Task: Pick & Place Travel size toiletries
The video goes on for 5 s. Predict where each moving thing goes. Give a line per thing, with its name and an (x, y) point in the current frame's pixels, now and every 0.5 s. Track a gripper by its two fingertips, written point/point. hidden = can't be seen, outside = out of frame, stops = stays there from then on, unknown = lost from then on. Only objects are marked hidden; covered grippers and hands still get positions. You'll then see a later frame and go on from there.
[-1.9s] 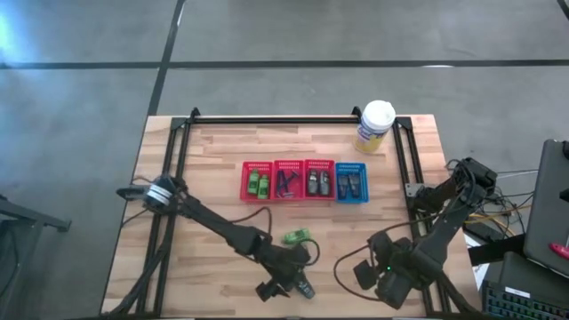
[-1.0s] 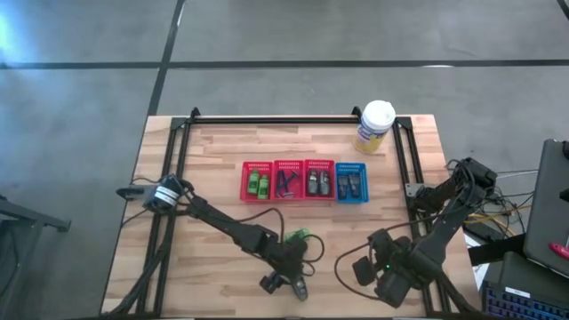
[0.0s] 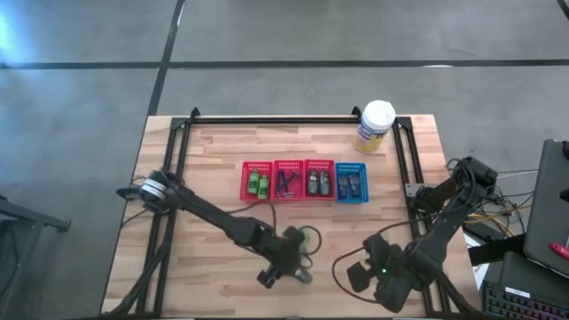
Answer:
gray travel-size bottle: (298, 274) (306, 226) (306, 224) (305, 221) (302, 219) (298, 218) (294, 217) (288, 219) hidden hidden hidden
green travel-size bottle: (296, 236) (296, 236) (296, 236) (296, 236) (296, 236) (297, 240) (299, 248) hidden hidden (300, 247) (300, 247)
robot's left gripper: (297, 266)/(290, 277) (299, 219)/(298, 233) (297, 214)/(296, 228) (298, 208)/(297, 222) (297, 210)/(296, 224) (295, 212)/(294, 223) (287, 214)/(287, 219) (271, 217)/(271, 230) (263, 213)/(261, 227) (255, 204)/(253, 218) (257, 198)/(255, 212)
robot's right gripper: (351, 270)/(366, 262) (310, 244)/(322, 239) (300, 225)/(312, 221) (298, 224)/(307, 221) (299, 220)/(306, 218) (297, 219)/(307, 217) (307, 233)/(316, 230) (291, 236)/(301, 222) (284, 226)/(297, 213) (284, 224)/(293, 215) (291, 209)/(299, 201)

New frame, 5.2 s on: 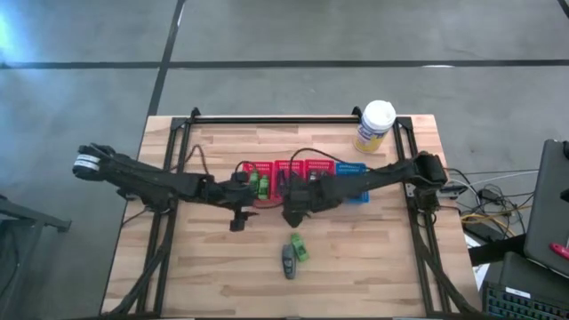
gray travel-size bottle: (289, 262) (289, 262) (289, 262) (289, 262) (289, 262) (289, 263) (290, 264) (290, 266) (290, 268) (288, 262) (294, 245)
robot's left gripper: (260, 200)/(259, 214) (257, 188)/(260, 201) (250, 187)/(252, 201) (246, 198)/(246, 211) (245, 211)/(240, 224) (257, 225)/(248, 237) (284, 249)/(273, 259) (296, 256)/(283, 263) (293, 259)/(281, 266) (289, 257)/(280, 265) (288, 240)/(282, 246)
robot's right gripper: (294, 204)/(303, 195) (321, 188)/(332, 183) (315, 184)/(328, 180) (311, 188)/(330, 179) (292, 254)/(312, 249) (307, 287)/(328, 283) (322, 278)/(344, 276) (329, 269)/(351, 267) (329, 268)/(351, 266) (319, 273)/(339, 270) (303, 248)/(320, 237)

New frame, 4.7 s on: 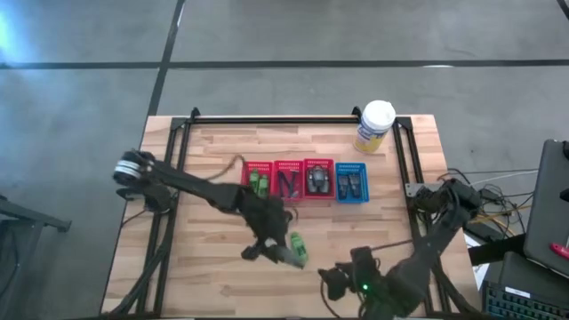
gray travel-size bottle: (287, 257) (299, 237) (300, 236) (300, 235) (310, 216) (318, 186) (310, 177) stops
robot's left gripper: (286, 253)/(278, 263) (289, 239)/(282, 245) (293, 237)/(285, 243) (294, 236)/(285, 243) (289, 219)/(283, 233) (264, 197)/(260, 215) (252, 195)/(250, 212) (255, 192)/(252, 210) (257, 195)/(250, 214) (259, 197)/(253, 215) (264, 204)/(257, 220)
robot's right gripper: (318, 268)/(335, 263) (297, 239)/(314, 229) (287, 235)/(301, 227) (291, 234)/(297, 230) (306, 222)/(314, 219) (314, 178)/(322, 177) (310, 172)/(317, 171) (306, 175)/(320, 172) (302, 236)/(317, 222) (298, 259)/(315, 246) (289, 257)/(308, 250)

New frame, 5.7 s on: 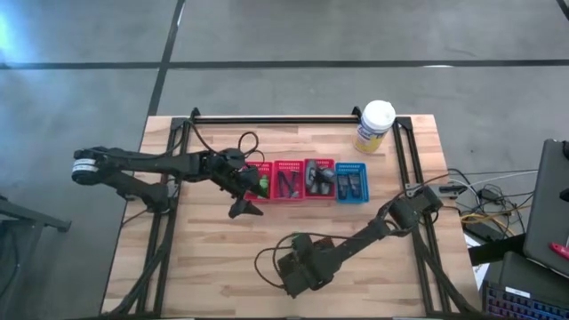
green travel-size bottle: (300, 247) (300, 242) (300, 237) (300, 234) (299, 231) (299, 229) (297, 227) (296, 226) (286, 215) (257, 184) (256, 181)
robot's left gripper: (267, 198)/(263, 214) (268, 195)/(264, 212) (271, 206)/(260, 225) (285, 204)/(276, 225) (296, 214)/(286, 234) (295, 218)/(288, 233) (300, 219)/(295, 231) (298, 222)/(295, 230) (292, 214)/(289, 221) (256, 187)/(259, 192) (248, 185)/(252, 185)
robot's right gripper: (292, 251)/(307, 245) (300, 251)/(307, 247) (299, 244)/(306, 238) (299, 235)/(305, 229) (299, 237)/(305, 230) (299, 236)/(305, 229) (298, 235)/(304, 229) (298, 236)/(304, 230) (297, 233)/(308, 223) (319, 210)/(337, 200) (319, 206)/(337, 197)

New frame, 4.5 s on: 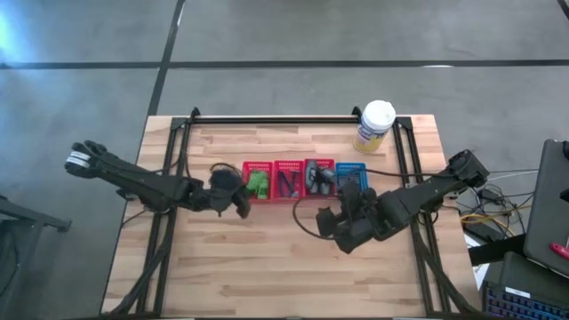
robot's left gripper: (253, 186)/(257, 191) (248, 184)/(252, 185) (257, 184)/(263, 184) (257, 186)/(264, 189) (253, 180)/(256, 189) (249, 197)/(249, 205) (240, 164)/(240, 170) (234, 142)/(236, 147) (225, 127)/(230, 129) stops
robot's right gripper: (319, 209)/(338, 199) (319, 206)/(337, 197) (319, 206)/(334, 198) (319, 210)/(335, 202) (324, 221)/(342, 209) (272, 234)/(278, 219) (282, 151)/(287, 138) (329, 76)/(338, 67) (371, 44)/(384, 35) (368, 72)/(378, 61) (408, 96)/(420, 91)

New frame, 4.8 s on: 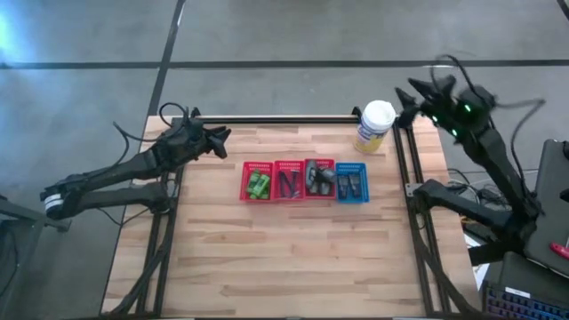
robot's left gripper: (226, 127)/(230, 129) (227, 128)/(232, 131) (228, 128)/(232, 131) (228, 128)/(232, 131) (228, 128)/(232, 131) (226, 127)/(230, 129) (226, 127)/(230, 128) (229, 120)/(232, 122) (226, 119)/(229, 121) (201, 115)/(203, 119) (156, 107)/(162, 108)
robot's right gripper: (390, 89)/(401, 80) (414, 110)/(427, 108) (406, 120)/(422, 118) (416, 124)/(435, 126) (429, 123)/(450, 129) (421, 120)/(439, 122) stops

